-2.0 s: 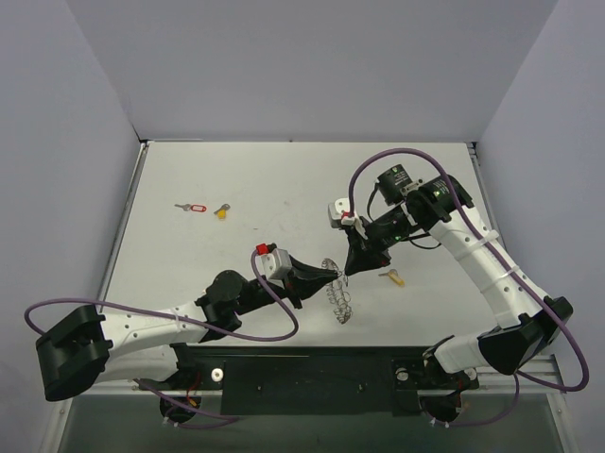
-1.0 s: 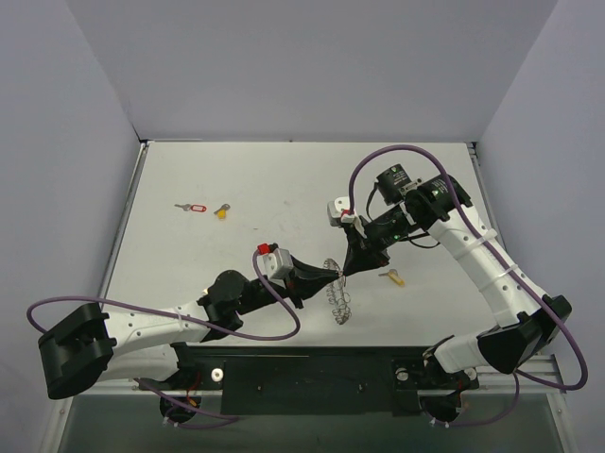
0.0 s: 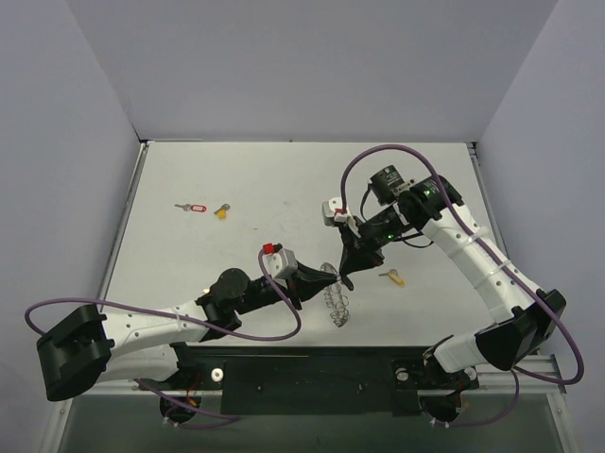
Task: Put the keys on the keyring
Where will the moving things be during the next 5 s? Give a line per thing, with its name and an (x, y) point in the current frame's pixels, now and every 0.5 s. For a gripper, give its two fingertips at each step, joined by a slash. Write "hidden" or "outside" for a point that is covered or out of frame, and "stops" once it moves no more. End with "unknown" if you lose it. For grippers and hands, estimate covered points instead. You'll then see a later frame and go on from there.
metal disc with keyrings: (334, 294) (331, 292) (332, 293) (329, 289) (325, 286) (329, 287) (333, 288) (336, 289) (334, 286) stops
black-headed key: (346, 281) (340, 280) (340, 282) (338, 281) (334, 278) hidden hidden hidden hidden hidden hidden
robot's left gripper: (336, 277)/(336, 277) (333, 274)/(333, 274) (332, 274)/(332, 274) (329, 271)/(329, 271) (325, 266)/(325, 266) (327, 261)/(327, 261) (330, 272)/(330, 272) (338, 273)/(338, 273) (335, 267)/(335, 267) stops
robot's right gripper: (340, 274)/(339, 271) (339, 276)/(338, 273) (341, 278)/(340, 275) (339, 276)/(338, 274) (335, 273)/(334, 270) (340, 281)/(337, 274) (351, 276)/(348, 261) (338, 271)/(337, 261) stops

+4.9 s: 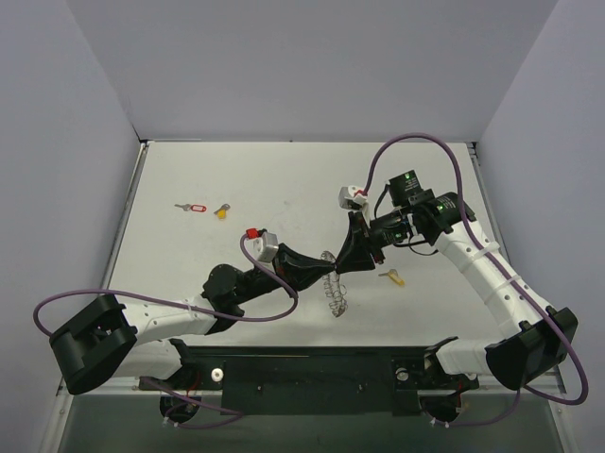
metal disc with keyrings: (334, 284) (333, 285) (333, 286) (332, 286) (332, 285) (335, 287) (340, 289) (346, 291) (352, 294) stops
robot's left gripper: (334, 265)/(334, 265) (334, 266)/(334, 266) (333, 266)/(333, 266) (333, 266)/(333, 266) (334, 267)/(334, 267) (333, 264)/(335, 271) (323, 252)/(330, 271) (338, 271)/(342, 286) (349, 268)/(353, 278) (354, 275)/(357, 282) (358, 274)/(359, 277)
robot's right gripper: (336, 270)/(335, 264) (336, 270)/(336, 267) (337, 273)/(336, 269) (337, 274)/(336, 269) (336, 273)/(335, 271) (337, 273)/(337, 271) (349, 277)/(349, 275) (362, 281)/(361, 278) stops

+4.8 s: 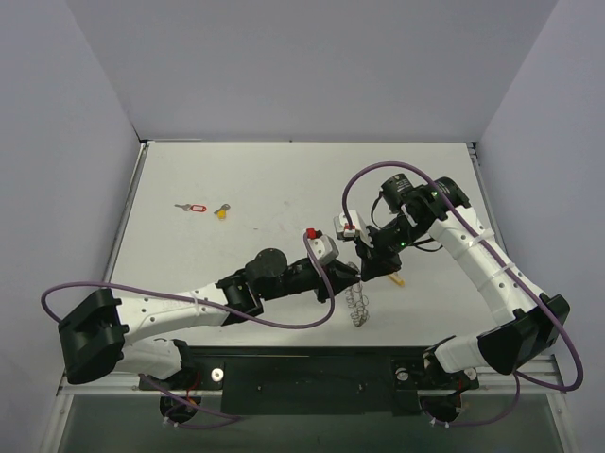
metal disc with keyrings: (355, 294) (357, 292) (343, 294) (343, 290) (344, 287) (343, 284) (341, 281) (341, 281) (339, 274) (345, 283) (346, 288)
black-headed key: hidden hidden (354, 292) (355, 283) (355, 277) (353, 274) (351, 271) (351, 269) (348, 270) (351, 269) (351, 275)
robot's left gripper: (357, 273)/(360, 278) (359, 275)/(359, 275) (348, 280)/(348, 280) (348, 269)/(348, 269) (348, 267)/(348, 267) (348, 265)/(348, 265) (346, 262)/(346, 262) (345, 261)/(345, 261) (344, 260)/(344, 260) (344, 261)/(344, 261) (346, 266)/(346, 266)
robot's right gripper: (362, 280)/(361, 277) (362, 278)/(362, 275) (366, 286)/(362, 267) (357, 274)/(355, 265) (357, 272)/(356, 260) (351, 263)/(351, 253) (347, 258)/(348, 253) (346, 262)/(346, 258) (346, 269)/(346, 261) (352, 271)/(351, 257) (351, 279)/(348, 268)

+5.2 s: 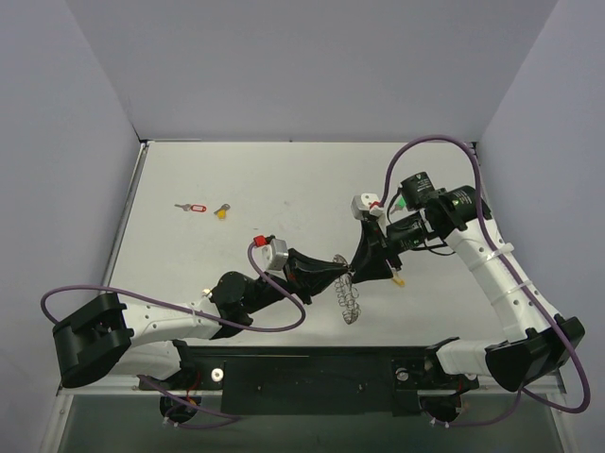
black-headed key: (351, 277) (351, 279) (352, 281) (353, 281) (356, 282) (359, 284) (360, 285) (360, 286) (359, 286) stops
robot's left gripper: (347, 266)/(347, 266) (347, 268)/(347, 268) (348, 269)/(348, 269) (349, 269)/(349, 269) (339, 260)/(342, 271) (335, 263)/(340, 282) (353, 274)/(355, 284) (355, 270)/(357, 277) (357, 274)/(358, 277) (358, 277)/(358, 277) (347, 277)/(347, 277)
robot's right gripper: (352, 279)/(349, 270) (352, 278)/(349, 270) (350, 275)/(349, 271) (351, 275)/(350, 272) (352, 279)/(351, 276) (362, 279)/(361, 276) (361, 280)/(361, 277) (361, 280)/(360, 277) (361, 280)/(360, 277) (361, 281)/(360, 277) (362, 277)/(359, 264)

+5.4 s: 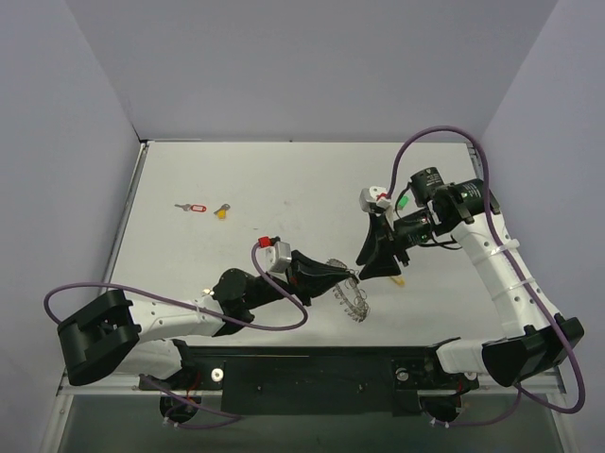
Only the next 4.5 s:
robot's right gripper: (359, 276)/(356, 263) (355, 270)/(354, 263) (354, 272)/(353, 264) (353, 271)/(352, 267) (352, 274)/(352, 272) (352, 277)/(351, 273) (355, 282)/(352, 268) (354, 288)/(349, 276) (350, 282)/(348, 278) (348, 280)/(347, 278)

